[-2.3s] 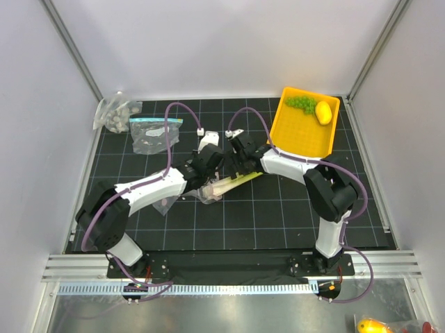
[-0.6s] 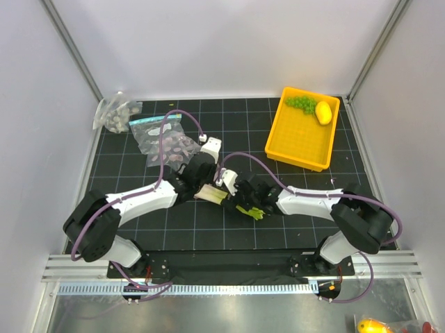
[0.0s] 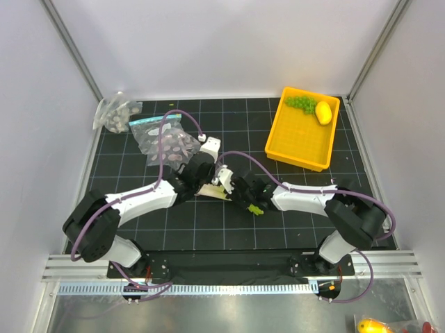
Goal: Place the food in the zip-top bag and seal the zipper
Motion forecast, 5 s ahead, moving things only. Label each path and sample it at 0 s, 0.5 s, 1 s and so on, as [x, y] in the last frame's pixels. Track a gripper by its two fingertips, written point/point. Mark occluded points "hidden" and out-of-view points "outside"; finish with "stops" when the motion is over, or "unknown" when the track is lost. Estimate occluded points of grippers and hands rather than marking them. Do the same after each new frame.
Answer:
celery stalk: [226, 196] [233, 194] [237, 189] [240, 185] [242, 184] [241, 183] [241, 175] [241, 178] [239, 190] stops
pink-dotted zip-top bag: [183, 156] [190, 156] [197, 157] [200, 156] [208, 143] [209, 139] [213, 149] [220, 161] [225, 171] [228, 170] [233, 174]
robot's left gripper: [211, 168]/[211, 168] [216, 170]/[216, 170] [213, 168]/[213, 168] [213, 169]/[213, 169] [225, 169]/[225, 169] [233, 170]/[233, 170] [219, 163]/[219, 163] [230, 168]/[230, 168] [239, 173]/[239, 173] [243, 175]/[243, 175] [248, 176]/[248, 176]
robot's right gripper: [237, 198]/[237, 198] [234, 196]/[234, 196] [238, 190]/[238, 189] [243, 184]/[244, 184] [241, 185]/[241, 184] [240, 186]/[240, 185] [249, 178]/[250, 178] [242, 185]/[243, 185] [235, 189]/[235, 189] [237, 185]/[237, 185] [240, 189]/[241, 189]

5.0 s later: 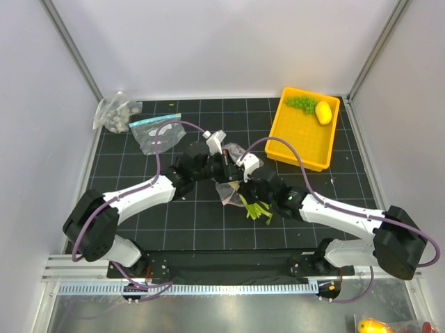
celery stalk: [242, 191] [240, 194] [234, 197] [234, 197] [235, 194] [231, 193] [225, 189] [221, 182] [218, 174] [217, 171] [223, 178]
pink-dotted zip-top bag: [233, 174] [226, 176] [223, 180] [229, 184] [228, 182] [221, 174] [212, 171] [208, 169] [205, 166] [203, 162] [214, 168]
robot's left gripper: [248, 176]/[248, 176] [241, 174]/[241, 174] [237, 174]/[237, 174] [251, 184]/[251, 184] [254, 181]/[254, 181] [241, 176]/[241, 176] [226, 166]/[226, 166] [216, 154]/[216, 154] [206, 144]/[206, 144] [204, 141]/[204, 141] [215, 148]/[215, 148]
robot's right gripper: [240, 189]/[241, 189] [235, 192]/[236, 192] [229, 199]/[229, 199] [235, 196]/[235, 196] [237, 195]/[244, 188] [233, 192]/[250, 177] [228, 192]/[240, 183] [233, 187]/[247, 177] [239, 184]/[250, 177] [249, 179]/[254, 176] [244, 183]/[252, 179]

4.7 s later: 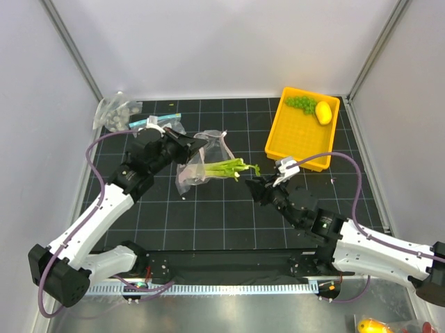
celery stalk: [216, 171] [226, 180] [231, 179] [231, 179] [230, 181] [229, 178] [228, 175] [236, 173] [253, 170] [250, 173] [240, 173]
pink-dotted zip-top bag: [203, 161] [217, 169] [222, 170] [224, 170] [223, 171] [221, 168] [219, 165] [232, 168] [258, 176] [258, 184] [244, 180]
robot's left gripper: [205, 141]/[205, 141] [223, 153]/[223, 153] [227, 154]/[227, 154] [234, 158]/[234, 158] [234, 156]/[234, 156] [231, 152]/[231, 152] [227, 145]/[227, 145] [229, 147]/[229, 147] [237, 155]/[237, 155] [237, 162]/[237, 162] [235, 152]/[235, 152]
robot's right gripper: [246, 180]/[253, 177] [244, 182]/[252, 179] [244, 180]/[254, 176] [243, 180]/[253, 176] [246, 179]/[257, 176] [245, 180]/[260, 176] [248, 179]/[255, 177] [245, 178]/[248, 177] [254, 152]/[258, 151] [261, 163]/[264, 162] [255, 153]/[258, 152]

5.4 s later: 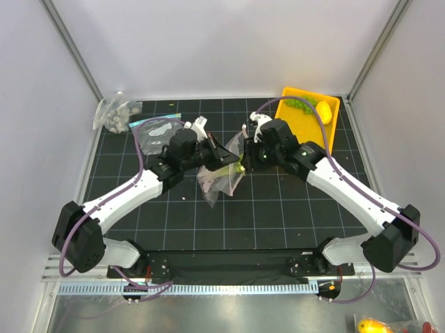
celery stalk: [226, 171] [223, 171] [227, 169] [236, 163] [244, 163] [235, 161] [220, 158] [218, 165] [225, 160] [222, 165] [197, 176]
pink-dotted zip-top bag: [222, 171] [219, 169] [223, 169] [235, 167] [246, 166] [236, 163] [219, 159] [219, 165] [224, 155] [219, 159] [194, 170]
robot's left gripper: [239, 158]/[239, 158] [233, 156]/[233, 156] [231, 156]/[231, 156] [226, 155]/[226, 155] [226, 157]/[226, 157] [218, 144]/[218, 144] [208, 143]/[208, 143] [216, 150]/[216, 150] [220, 151]/[220, 151] [209, 146]/[209, 146] [199, 141]/[199, 141]
robot's right gripper: [241, 166]/[249, 164] [238, 170]/[244, 169] [240, 173]/[241, 173] [245, 154]/[246, 154] [234, 157]/[235, 157] [238, 151]/[238, 151] [241, 154]/[242, 154] [242, 152]/[242, 152] [244, 151]/[245, 151] [242, 155]/[243, 155] [230, 170]/[230, 170]

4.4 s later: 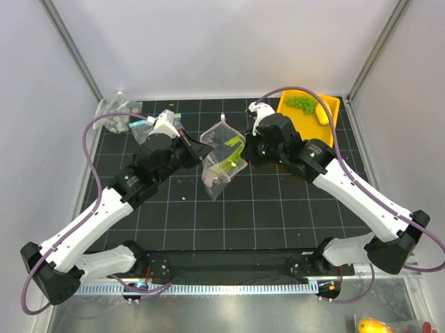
celery stalk: [225, 163] [199, 175] [193, 178] [195, 178] stops
pink-dotted zip-top bag: [222, 158] [196, 169] [191, 171] [194, 169] stops
yellow tray: [303, 129] [303, 129] [303, 129] [303, 129] [303, 129] [302, 129] [288, 148] [279, 157] stops
yellow mango: [323, 112] [323, 112] [323, 112] [323, 112] [323, 113] [323, 113] [305, 127] [292, 137] [292, 137] [288, 136] [248, 128]
green grapes: [302, 104] [302, 104] [302, 104] [302, 104] [302, 104] [302, 105] [281, 120] [270, 128] [270, 128] [270, 128] hidden
robot's left gripper: [210, 146]/[210, 146] [198, 141]/[198, 141] [203, 154]/[203, 154] [210, 159]/[210, 159] [210, 158]/[210, 158] [209, 158]/[209, 158] [208, 156]/[208, 156] [206, 155]/[206, 155] [207, 155]/[207, 155] [208, 156]/[208, 156] [212, 159]/[212, 159]
robot's right gripper: [242, 155]/[243, 155] [234, 167]/[234, 167] [231, 174]/[243, 171] [261, 154]/[283, 154] [264, 149]/[288, 150] [255, 147]/[270, 147] [249, 178]/[257, 177] [250, 165]/[274, 162] [274, 136]/[295, 139] [286, 142]/[299, 146] [246, 141]/[261, 141]

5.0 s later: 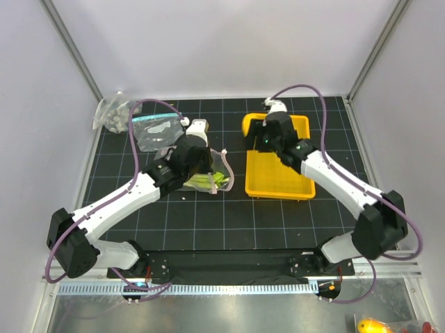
pink-dotted zip-top bag: [195, 170] [191, 167] [188, 166] [205, 173] [196, 168] [188, 166] stops
yellow mango: [250, 126] [219, 159] [214, 166] [216, 171] [204, 169] hidden hidden hidden hidden hidden [173, 152]
robot's left gripper: [212, 159]/[212, 159] [200, 152]/[200, 152] [198, 153]/[198, 153] [222, 161]/[222, 161] [205, 155]/[205, 155] [199, 154]/[199, 154] [201, 155]/[201, 155] [205, 158]/[205, 158] stops
robot's right gripper: [246, 141]/[261, 141] [222, 177]/[234, 170] [219, 183]/[230, 175] [216, 185]/[231, 174] [225, 172]/[240, 163] [260, 146]/[276, 147] [280, 132]/[287, 134] [275, 127]/[286, 129] [273, 128]/[284, 130] [270, 120]/[284, 121] [271, 113]/[279, 114]

